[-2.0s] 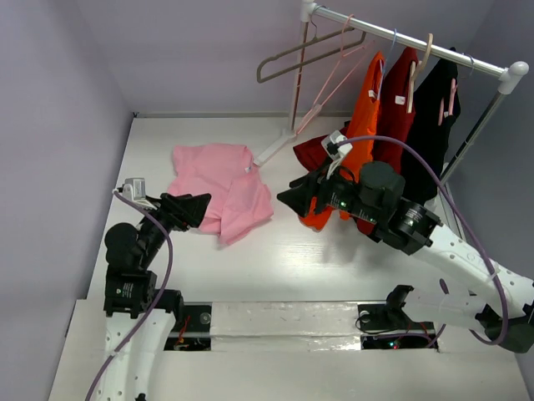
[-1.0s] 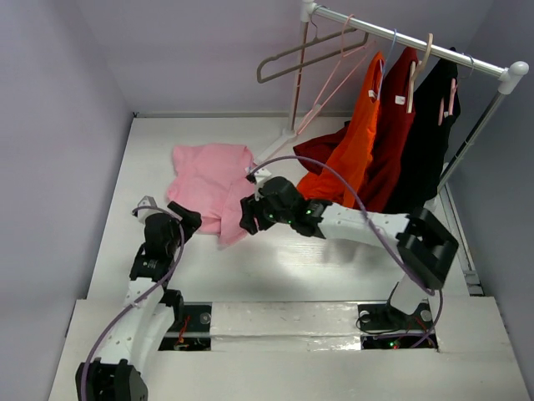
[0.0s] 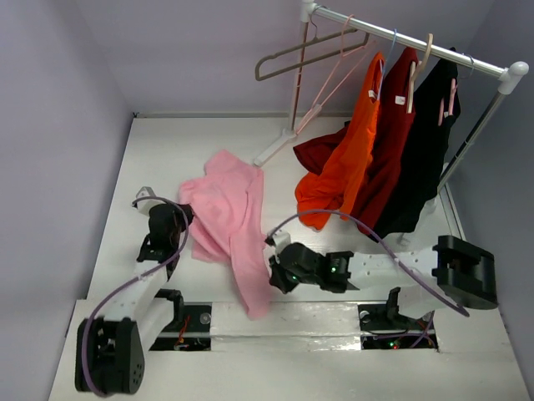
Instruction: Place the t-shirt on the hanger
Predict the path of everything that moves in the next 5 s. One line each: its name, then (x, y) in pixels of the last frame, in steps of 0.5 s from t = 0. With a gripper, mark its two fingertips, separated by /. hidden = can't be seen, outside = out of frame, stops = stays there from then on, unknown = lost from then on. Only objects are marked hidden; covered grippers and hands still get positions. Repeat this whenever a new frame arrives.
pink t-shirt: (227, 222) (229, 224) (230, 226) (234, 226) (242, 226) (247, 226) stops
robot's left gripper: (186, 206)/(187, 205) (174, 206)/(184, 197) (189, 216)/(204, 205) (194, 220)/(196, 218) (191, 218)/(193, 217) (217, 191)/(223, 189) (273, 192)/(277, 192) (281, 192)/(288, 193) (280, 193)/(287, 195) (280, 193)/(282, 194) (281, 186)/(282, 186)
robot's right gripper: (270, 280)/(270, 280) (277, 265)/(280, 263) (231, 242)/(242, 235) (247, 237)/(248, 237) (299, 227)/(299, 227) (307, 234)/(322, 234) (306, 228)/(306, 228) (307, 230)/(307, 230) (305, 231)/(305, 231) stops

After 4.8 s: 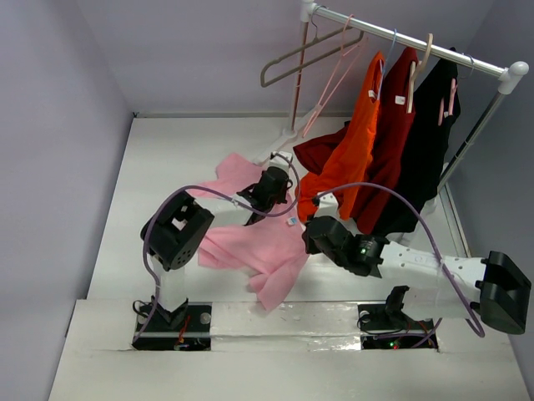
pink wire hanger: (337, 79) (337, 79) (337, 79) (337, 79) (337, 79) (337, 79) (336, 78) (337, 80) (336, 102) (319, 162) (312, 210)
robot's left gripper: (282, 187)/(283, 188) (272, 185)/(273, 185) (273, 180)/(274, 180) (270, 182)/(271, 182) (270, 181)/(272, 182) (270, 181)/(272, 182) (270, 181)/(272, 182) (270, 181)/(271, 181) (269, 180)/(270, 180) (268, 180)/(269, 180) (265, 179)/(266, 179)
robot's right gripper: (302, 235)/(302, 235) (282, 206)/(291, 203) (282, 115)/(304, 115) (329, 71)/(348, 77) (325, 78)/(338, 82) (320, 86)/(327, 88) (322, 87)/(322, 87) (326, 85)/(326, 85) (324, 110)/(324, 110) (310, 166)/(310, 166) (310, 229)/(310, 229)

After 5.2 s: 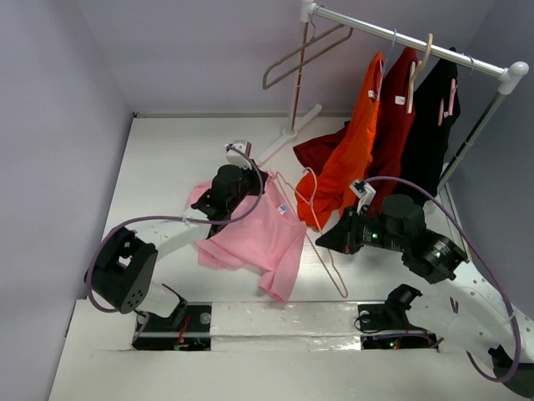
pink t-shirt: (249, 228) (249, 227) (249, 227) (249, 227) (249, 226) (248, 221) (243, 211) (242, 198) (242, 197) (244, 199) (250, 202)
pink wire hanger: (311, 227) (310, 234) (312, 236) (306, 232) (293, 219) (274, 201) (253, 178) (248, 166) (252, 169) (254, 171) (256, 173)
robot's left gripper: (266, 173)/(267, 173) (268, 171)/(269, 171) (267, 171)/(268, 171) (267, 172)/(268, 172) (264, 172)/(265, 172) (260, 173)/(261, 173) (252, 171)/(253, 171) (232, 170)/(249, 168) (238, 150)/(253, 145) (250, 147)/(262, 142) (258, 149)/(259, 149)
robot's right gripper: (315, 242)/(315, 242) (311, 251)/(311, 251) (316, 248)/(316, 248) (308, 246)/(308, 246) (297, 233)/(297, 233) (275, 219)/(275, 219) (255, 194)/(255, 194) (250, 185)/(250, 185) (258, 192)/(258, 192) (258, 195)/(258, 195) (257, 201)/(257, 201)

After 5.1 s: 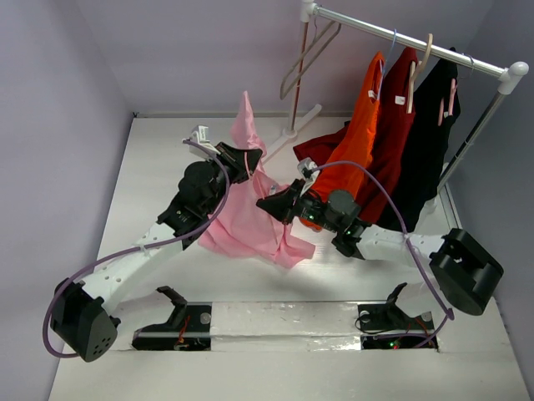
pink t-shirt: (250, 203) (248, 204) (246, 205) (245, 203) (242, 198) (241, 195) (241, 198) (241, 206) (246, 213) (250, 217) (252, 219)
pink wire hanger: (256, 174) (249, 174) (242, 174) (243, 171) (245, 166) (249, 164) (247, 166) (245, 172) (248, 178) (249, 188) (252, 193)
robot's left gripper: (257, 150)/(259, 149) (245, 154)/(247, 153) (241, 154)/(243, 154) (243, 155)/(244, 154) (244, 150)/(245, 149) (249, 139)/(250, 138) (250, 137)/(251, 136) (241, 151)/(242, 150) (244, 153)/(245, 153) (251, 166)/(252, 165) (253, 172)/(254, 171)
robot's right gripper: (257, 201)/(257, 201) (265, 202)/(270, 196) (281, 200)/(288, 196) (271, 204)/(275, 201) (265, 226)/(265, 226) (270, 254)/(270, 254) (275, 252)/(275, 252) (266, 268)/(266, 268) (271, 258)/(271, 258) (269, 263)/(282, 254) (264, 245)/(276, 237)

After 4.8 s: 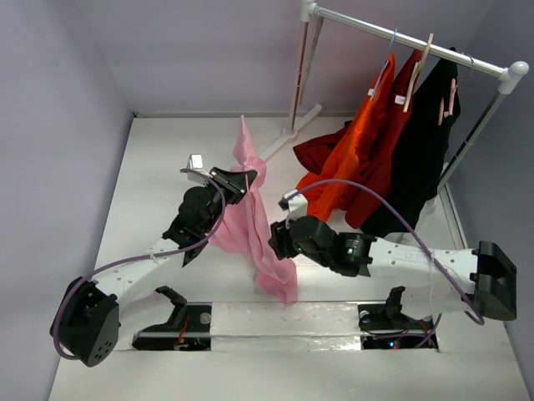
pink wire hanger: (251, 193) (253, 194) (254, 199) (254, 200) (255, 201) (256, 203) (256, 204) (255, 204) (254, 206) (254, 208) (254, 211)
robot's left gripper: (254, 171)/(255, 171) (256, 173)/(257, 172) (259, 179)/(259, 178) (262, 182)/(262, 181) (260, 182)/(261, 181) (262, 184)/(262, 183) (261, 185)/(262, 185) (261, 187)/(261, 186) (260, 188)/(260, 187) (260, 191)/(261, 190) (260, 195)/(261, 195)
robot's right gripper: (268, 241)/(281, 234) (260, 247)/(268, 241) (255, 232)/(255, 232) (245, 217)/(245, 217) (255, 227)/(263, 221) (265, 238)/(279, 228) (271, 254)/(284, 245) (274, 255)/(285, 247) (276, 238)/(281, 235) (269, 236)/(280, 228) (269, 231)/(281, 220)

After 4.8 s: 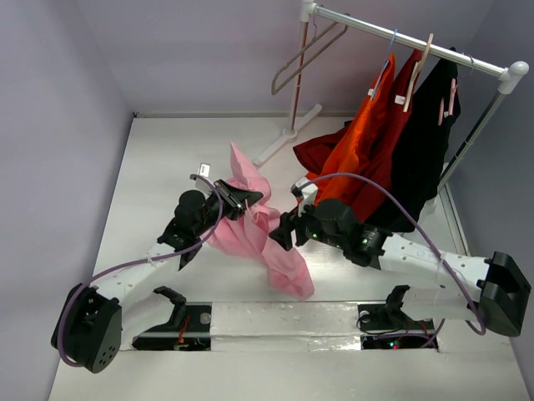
pink t-shirt: (256, 227) (258, 229) (259, 231) (262, 235) (264, 239) (264, 239) (264, 239) (263, 240) (263, 240) (262, 242) (261, 245)
pink wire hanger: (254, 210) (255, 215) (257, 220) (259, 224) (262, 229) (262, 228) (261, 228) (261, 228) (260, 227) (264, 224) (269, 223)
robot's left gripper: (261, 194)/(261, 193) (261, 197)/(261, 197) (262, 205)/(263, 204) (266, 208)/(266, 207) (268, 212)/(268, 211) (268, 211)/(268, 210) (266, 212)/(267, 210) (266, 212)/(267, 211) (266, 212)/(266, 211) (254, 195)/(264, 185) (236, 179)/(248, 170)
robot's right gripper: (269, 233)/(282, 222) (268, 231)/(279, 223) (268, 206)/(268, 206) (269, 205)/(271, 205) (274, 216)/(289, 211) (278, 254)/(295, 244) (282, 264)/(293, 257) (276, 264)/(289, 256) (281, 258)/(281, 258) (284, 255)/(284, 255) (289, 262)/(289, 262)

